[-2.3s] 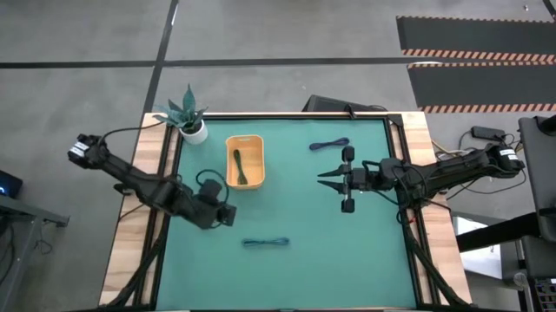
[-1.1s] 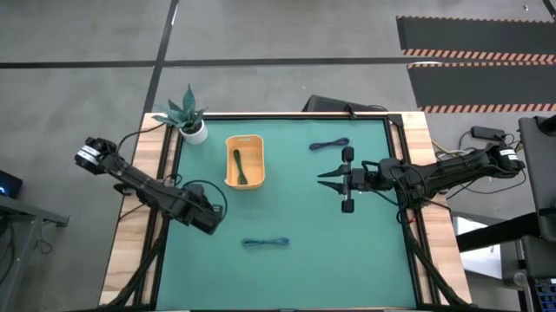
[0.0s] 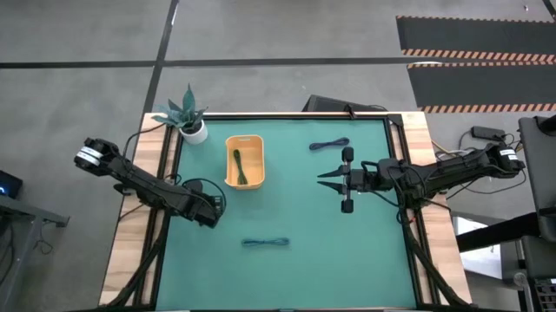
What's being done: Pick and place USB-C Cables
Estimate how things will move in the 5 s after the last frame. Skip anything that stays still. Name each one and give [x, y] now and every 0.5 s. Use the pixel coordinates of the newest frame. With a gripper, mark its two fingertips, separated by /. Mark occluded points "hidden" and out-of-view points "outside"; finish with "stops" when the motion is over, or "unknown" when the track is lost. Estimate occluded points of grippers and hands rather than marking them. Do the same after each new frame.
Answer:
black coiled cable with red tie: [199, 216] [199, 216] [199, 216] [199, 215] [200, 211] [204, 202] [215, 189] [223, 182] hidden hidden hidden
robot's left gripper: [201, 208]/[213, 208] [200, 207]/[209, 207] [203, 209]/[208, 209] [204, 210]/[207, 210] [199, 204]/[202, 204] [212, 193]/[214, 193] [227, 180]/[229, 181] [239, 176]/[240, 179] [254, 163]/[254, 166] [256, 152]/[255, 155] [253, 149]/[253, 152]

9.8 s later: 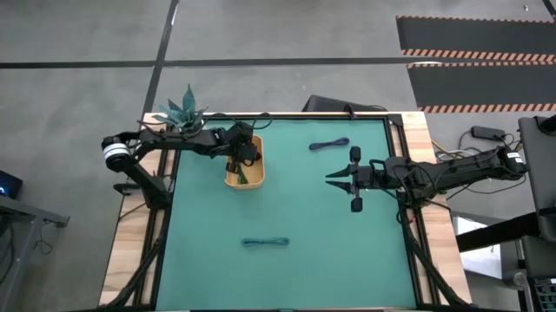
robot's left gripper: [253, 146]/[251, 151] [254, 143]/[253, 148] [253, 135]/[253, 140] [254, 150]/[255, 157] [260, 183]/[261, 190] [264, 205]/[265, 211] [267, 220]/[267, 227] [272, 234]/[272, 241] [270, 242]/[271, 248] stops

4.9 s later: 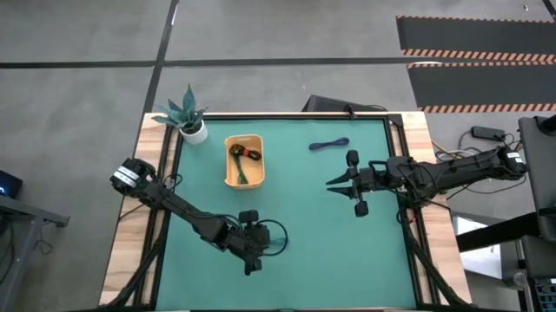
light blue bundled cable: [265, 242] [265, 242] [265, 242] [265, 242] [265, 242] [265, 242] [265, 241] [267, 231] [267, 205] [259, 181] [251, 167]
robot's left gripper: [269, 241]/[269, 249] [267, 237]/[268, 252] [268, 237]/[268, 251] [268, 236]/[268, 249] [268, 238]/[268, 246] [267, 240]/[268, 245] [267, 243]/[267, 245] [268, 233]/[268, 235] [266, 205]/[267, 206] [256, 178]/[257, 180] [251, 164]/[252, 165]

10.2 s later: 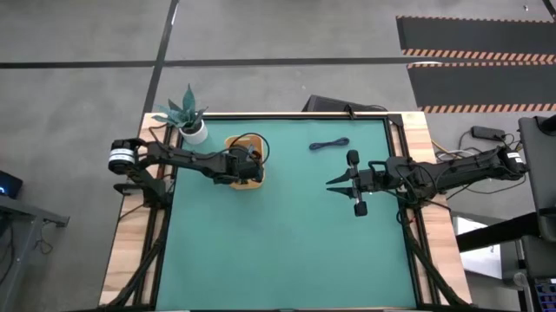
robot's left gripper: [246, 164]/[248, 165] [246, 164]/[247, 165] [245, 165]/[248, 165] [246, 164]/[248, 165] [247, 158]/[249, 160] [246, 165]/[248, 167] [245, 169]/[247, 172] [233, 163]/[235, 166] [228, 161]/[229, 164] stops
robot's right gripper: [327, 188]/[326, 185] [327, 188]/[326, 185] [327, 188]/[326, 185] [327, 188]/[326, 185] [326, 186]/[326, 183] [320, 183]/[320, 180] [319, 172]/[320, 170] [313, 158]/[314, 156] [316, 148]/[316, 146] [322, 145]/[322, 143] [321, 146]/[321, 141]

